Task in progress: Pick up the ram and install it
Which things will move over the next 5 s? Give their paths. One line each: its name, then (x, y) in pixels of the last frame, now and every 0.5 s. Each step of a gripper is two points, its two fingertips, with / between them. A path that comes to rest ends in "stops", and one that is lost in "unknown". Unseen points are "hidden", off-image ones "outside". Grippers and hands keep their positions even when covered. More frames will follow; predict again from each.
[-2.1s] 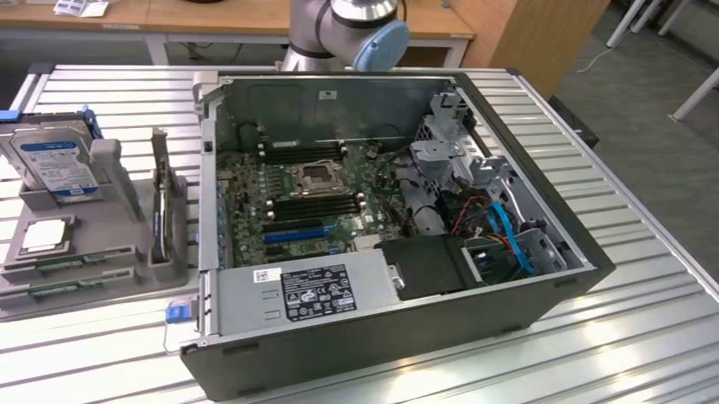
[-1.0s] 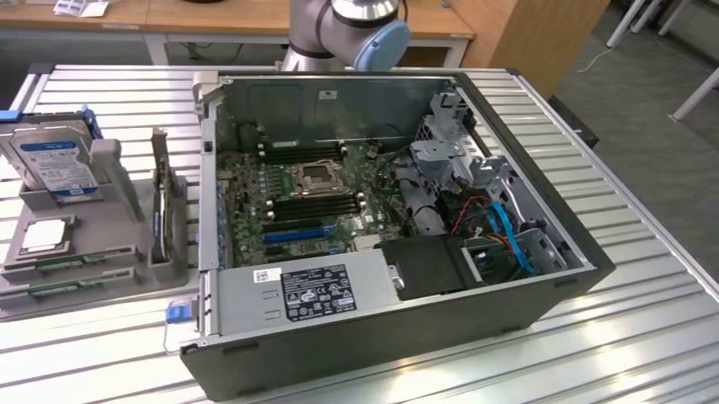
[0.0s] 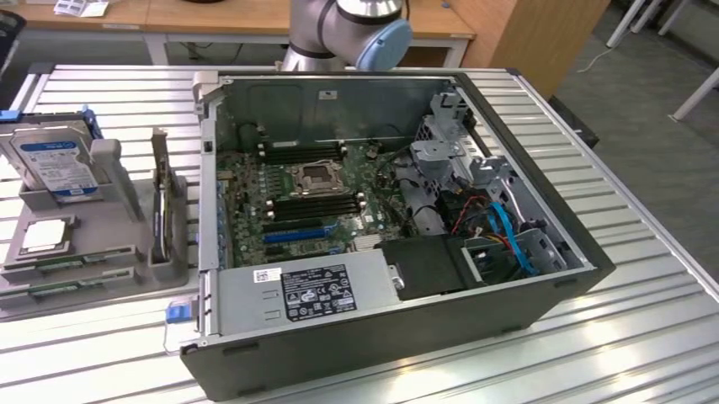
gripper: outside (8, 112)/(8, 112) (11, 112)/(5, 112) stops

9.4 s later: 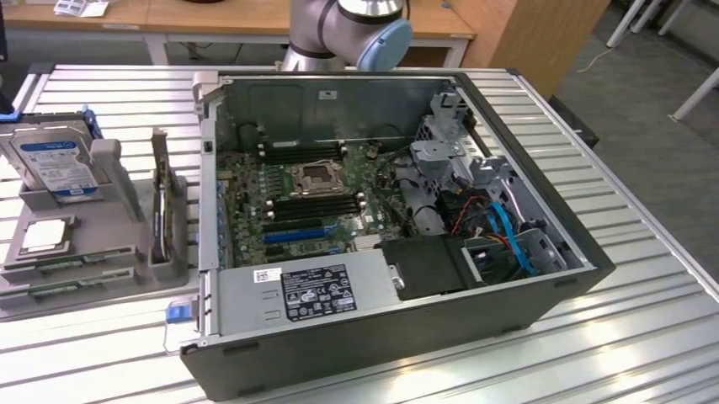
gripper: (6, 115)/outside (5, 115)/outside (3, 116)/outside (2, 116)/outside (1, 118)/outside outside outside outside outside outside outside

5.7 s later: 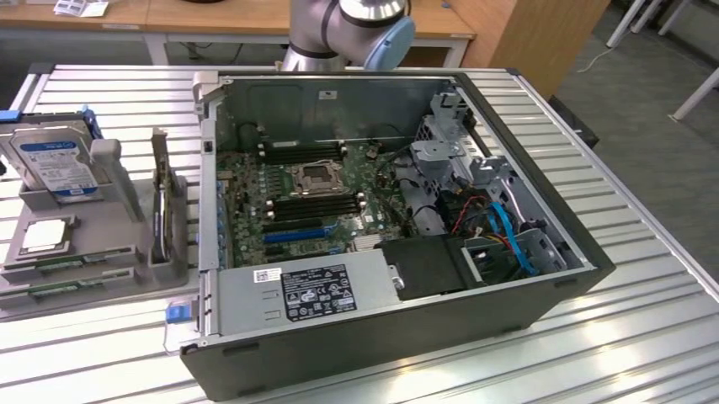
gripper: outside (0, 184)/outside (5, 191)/outside (9, 199)/(2, 214) (13, 206)/(6, 221) (17, 213)/(10, 228) (21, 219)/(15, 235) (25, 225)/(19, 240) (29, 230)/(23, 245) stops

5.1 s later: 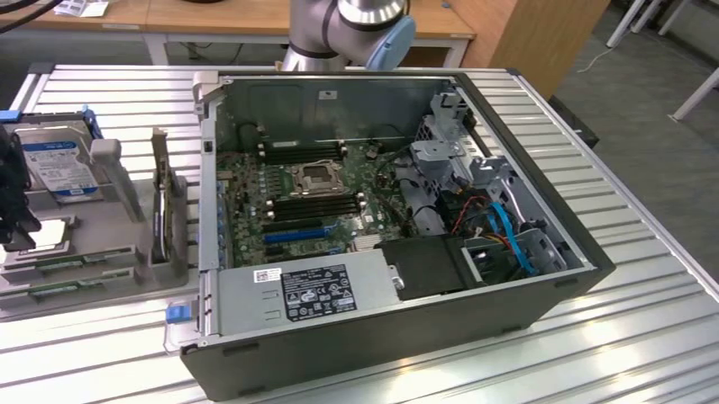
gripper: (31, 233)/(25, 248) (33, 237)/(27, 252) (37, 242)/(31, 257) (40, 247)/(35, 262) (44, 252)/(39, 266) (47, 256)/(42, 271) (50, 261)/(46, 276) (51, 263)/(47, 277) (49, 271)/(45, 286) (48, 275)/(43, 290) (51, 279)/(46, 294)

